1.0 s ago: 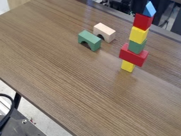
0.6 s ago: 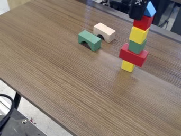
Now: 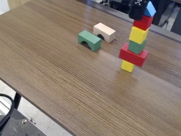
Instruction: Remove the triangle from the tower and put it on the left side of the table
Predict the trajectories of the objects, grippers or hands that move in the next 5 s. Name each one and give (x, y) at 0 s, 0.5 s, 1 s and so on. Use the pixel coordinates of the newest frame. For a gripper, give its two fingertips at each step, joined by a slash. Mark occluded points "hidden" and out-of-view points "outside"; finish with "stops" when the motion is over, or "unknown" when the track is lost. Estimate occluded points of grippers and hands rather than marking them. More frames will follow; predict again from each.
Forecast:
blue triangular block: (148, 9) (148, 9) (148, 9) (148, 9) (147, 9) (146, 9) hidden hidden hidden (81, 8) (66, 12)
black robot gripper: (135, 19)/(147, 7) (135, 19)/(147, 7) (135, 19)/(147, 7) (135, 19)/(147, 7) (130, 21)/(143, 8) (128, 18)/(142, 7) outside outside (77, 2)/(83, 0) (72, 19)/(77, 6) (58, 22)/(62, 10)

